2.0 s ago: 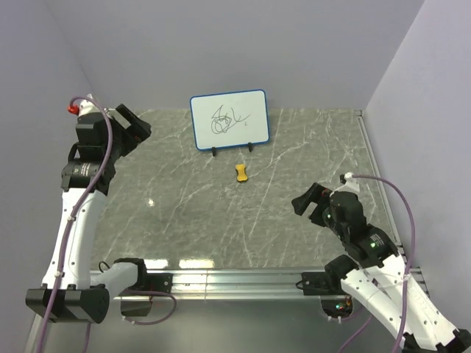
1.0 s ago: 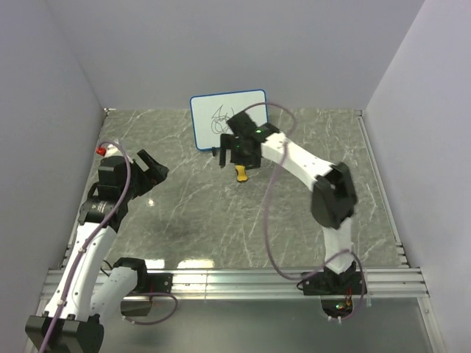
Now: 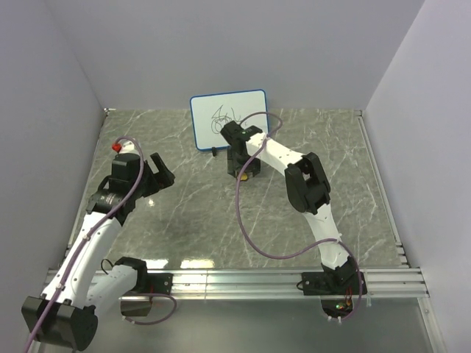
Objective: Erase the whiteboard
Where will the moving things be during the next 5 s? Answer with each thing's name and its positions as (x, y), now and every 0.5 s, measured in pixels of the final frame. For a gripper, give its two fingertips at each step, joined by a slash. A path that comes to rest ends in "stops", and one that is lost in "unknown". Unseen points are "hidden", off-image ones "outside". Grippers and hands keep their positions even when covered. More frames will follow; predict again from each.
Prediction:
blue-framed whiteboard: (230, 120) (230, 120) (230, 120) (230, 120) (230, 120) (230, 120) (232, 122) (232, 131) (254, 154) (266, 174) (265, 174)
yellow and black eraser: (241, 173) (241, 173) (252, 188) (264, 206) (265, 209) (265, 209) (271, 214) (276, 211) (276, 195) (264, 171) (250, 165)
robot's left gripper: (150, 185)/(172, 175) (153, 184)/(175, 175) (159, 155)/(179, 147) (170, 117)/(180, 111) (185, 114)/(194, 109) (202, 118)/(205, 116) (210, 124)/(211, 123) (212, 139)/(212, 139) (234, 168)/(234, 168) (241, 181)/(242, 181) (240, 182)/(240, 182)
robot's right gripper: (236, 176)/(253, 175) (236, 174)/(246, 173) (251, 186)/(253, 186) (262, 206)/(266, 206) (262, 209)/(266, 209) (263, 210)/(267, 210) (267, 214)/(271, 214) (274, 210)/(278, 210) (278, 198)/(282, 198) (261, 169)/(265, 169) (248, 163)/(252, 164)

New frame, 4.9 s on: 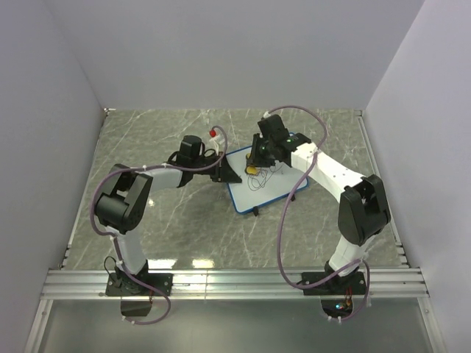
yellow and black eraser: (250, 165) (249, 171) (249, 197) (246, 183) (245, 161) (249, 177) (258, 201) (252, 167) (256, 160) (259, 187) (256, 187)
robot's right gripper: (249, 163)/(253, 164) (246, 167)/(250, 168) (240, 194)/(244, 194) (246, 188)/(250, 189) (245, 156)/(249, 158) (247, 178)/(251, 179) (256, 204)/(260, 205) (248, 163)/(253, 164) (255, 158)/(259, 159) (259, 197)/(263, 198) (255, 188)/(259, 188)

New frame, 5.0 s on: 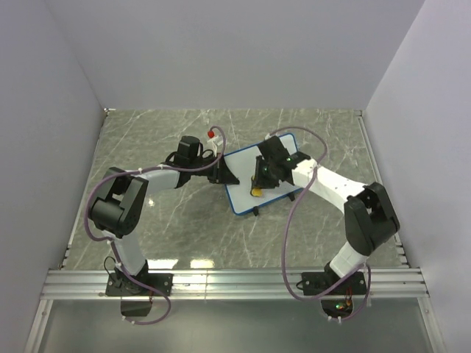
yellow and black eraser: (256, 187) (255, 179) (256, 182) (255, 212) (272, 165) (272, 156) (266, 171) (278, 165) (261, 186) (277, 174) (283, 174)
robot's right gripper: (254, 185)/(259, 186) (254, 178)/(259, 179) (253, 181)/(257, 182) (252, 211)/(256, 212) (269, 167)/(273, 168) (271, 153)/(274, 155) (254, 185)/(258, 186) (279, 161)/(283, 163) (259, 184)/(262, 186) (274, 174)/(278, 176) (281, 171)/(284, 174)

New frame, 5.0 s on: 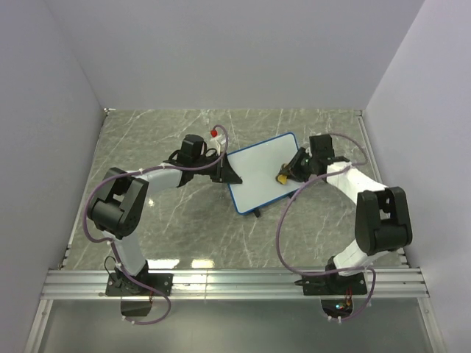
yellow and black eraser: (283, 174) (284, 179) (282, 166) (263, 172) (261, 174) (303, 186) (298, 213) stops
robot's left gripper: (241, 182)/(241, 182) (240, 182)/(241, 182) (234, 192)/(236, 192) (234, 195)/(235, 195) (227, 195)/(235, 196) (210, 183)/(228, 186) (178, 183)/(201, 182) (148, 183)/(173, 175) (123, 175)/(150, 165) (126, 181)/(152, 174) (125, 183)/(149, 174)
robot's right gripper: (281, 174)/(284, 176) (283, 187)/(286, 190) (281, 159)/(284, 162) (257, 173)/(260, 175) (258, 171)/(262, 173) (302, 179)/(306, 181) (300, 198)/(321, 211) (309, 165)/(328, 174) (317, 188)/(337, 190) (322, 185)/(344, 188) (316, 184)/(338, 187)

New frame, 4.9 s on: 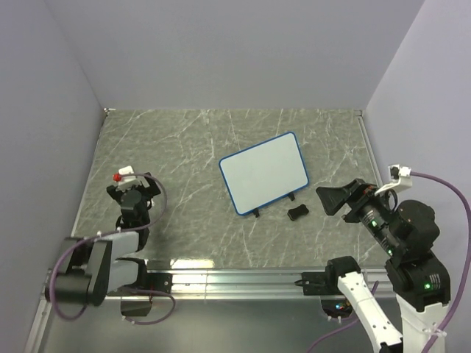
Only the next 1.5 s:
robot's left gripper: (124, 185)/(148, 176) (130, 171)/(154, 165) stops
robot's right gripper: (318, 186)/(340, 189) (310, 176)/(333, 181) (307, 161)/(332, 165) (306, 140)/(331, 146)

